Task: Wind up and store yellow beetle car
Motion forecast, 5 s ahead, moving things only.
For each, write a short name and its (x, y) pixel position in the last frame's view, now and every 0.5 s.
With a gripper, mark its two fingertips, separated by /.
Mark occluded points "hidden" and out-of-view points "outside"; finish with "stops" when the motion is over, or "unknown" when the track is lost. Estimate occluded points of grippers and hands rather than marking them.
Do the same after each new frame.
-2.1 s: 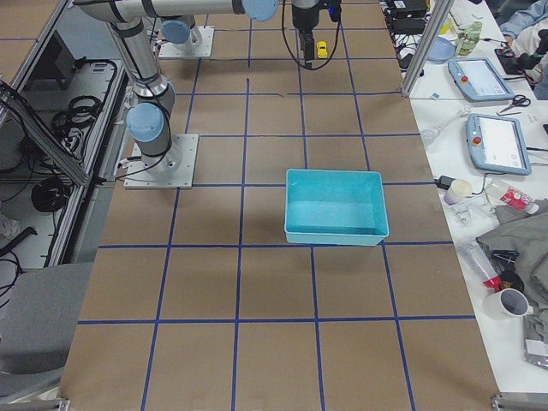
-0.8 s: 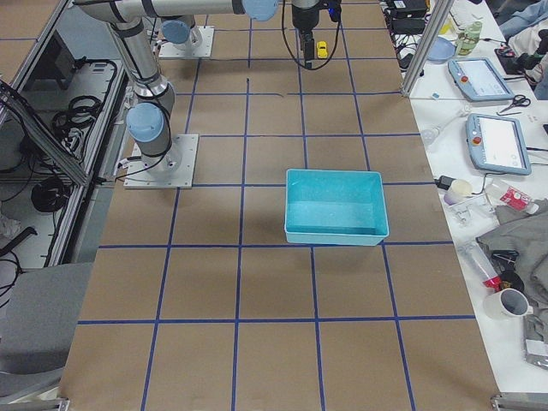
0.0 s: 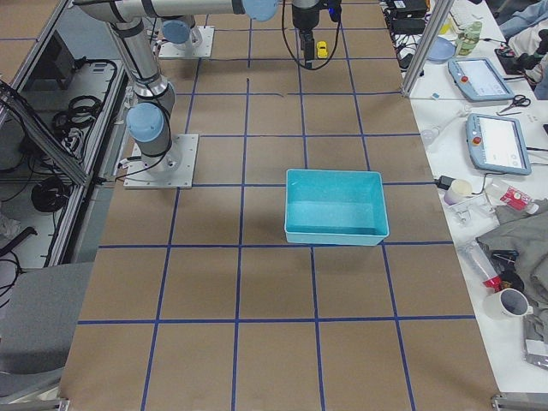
robot's left gripper: outside outside outside outside outside outside/(317, 4) (308, 20)/(326, 22) (313, 32)/(331, 33) (313, 41)/(330, 42) (315, 46)/(332, 47) (315, 47)/(332, 48)

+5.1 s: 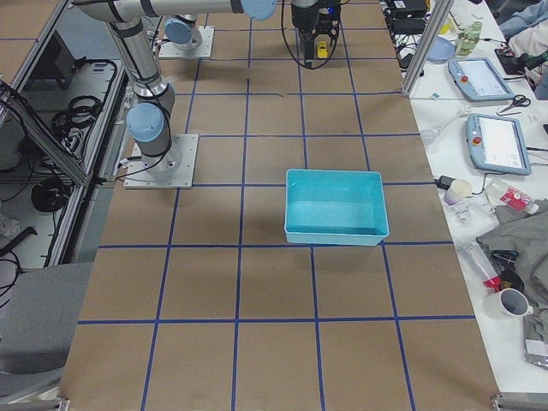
yellow beetle toy car: (322, 50) (324, 50) (325, 51) (325, 54) (324, 59) (324, 56) (324, 52) (323, 47) (323, 40) (324, 38) (324, 35)
robot's left gripper: (315, 47)/(332, 48) (320, 48)/(329, 48) (323, 50)/(331, 49) (322, 56)/(331, 55) (321, 60)/(329, 59) (321, 59)/(330, 58) (321, 53)/(330, 53) (321, 46)/(329, 46) (320, 39)/(328, 38) (319, 34)/(327, 34) (319, 31)/(327, 31)

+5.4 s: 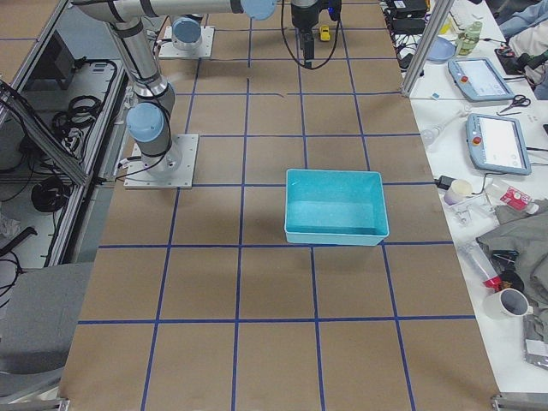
yellow beetle toy car: (325, 33) (325, 33) (325, 33) (325, 33) (325, 32) (325, 31) (328, 39) (328, 47) (326, 54) (325, 50) (325, 47)
robot's left gripper: (321, 26)/(334, 24) (321, 23)/(338, 21) (319, 27)/(336, 26) (317, 32)/(333, 32) (318, 34)/(333, 33) (322, 34)/(330, 34) (327, 40)/(335, 39) (325, 54)/(334, 54) (323, 56)/(331, 56) (323, 53)/(331, 53) (322, 50)/(331, 50)

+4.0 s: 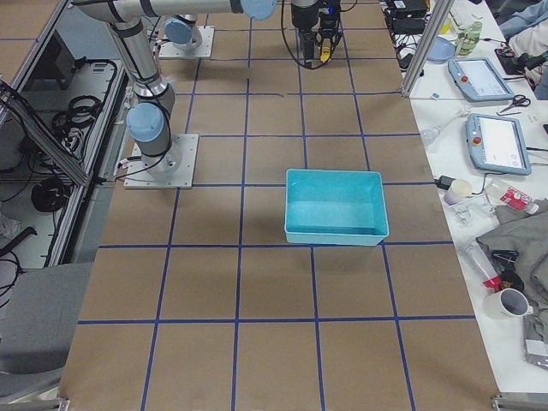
yellow beetle toy car: (325, 54) (325, 50) (325, 47) (324, 43) (324, 38) (323, 34) (325, 54) (331, 89) (336, 124) (340, 146) (344, 168)
robot's left gripper: (323, 56)/(331, 56) (323, 53)/(331, 53) (322, 50)/(330, 50) (322, 45)/(330, 45) (321, 40)/(329, 40) (320, 36)/(328, 36) (318, 29)/(335, 29) (325, 16)/(341, 18) (326, 0)/(337, 7) outside outside

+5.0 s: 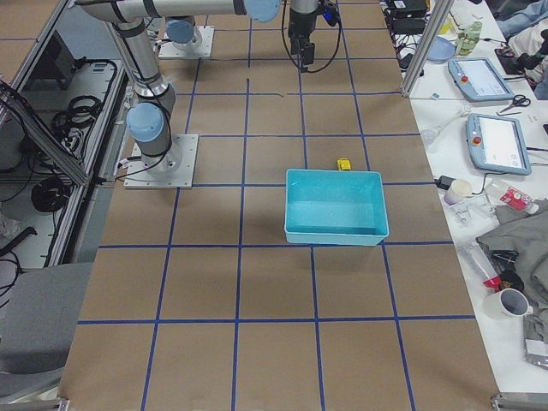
yellow beetle toy car: (344, 168) (344, 168) (344, 168) (344, 168) (344, 168) (344, 168) (344, 168) (344, 167) (344, 159) (343, 155) (341, 171)
robot's right gripper: (295, 55)/(303, 72) (310, 92)/(329, 107) (331, 132)/(355, 138) (335, 151)/(359, 151) (338, 159)/(361, 157) (336, 163)/(358, 160) (335, 166)/(355, 164) (337, 170)/(350, 171) (339, 157)/(350, 158) (338, 148)/(350, 150) (335, 194)/(347, 196)

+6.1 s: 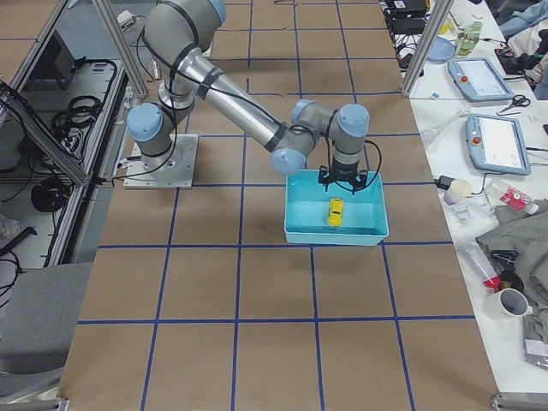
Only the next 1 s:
robot's right gripper: (327, 188)/(352, 192) (324, 109)/(346, 119) (311, 45)/(319, 61)

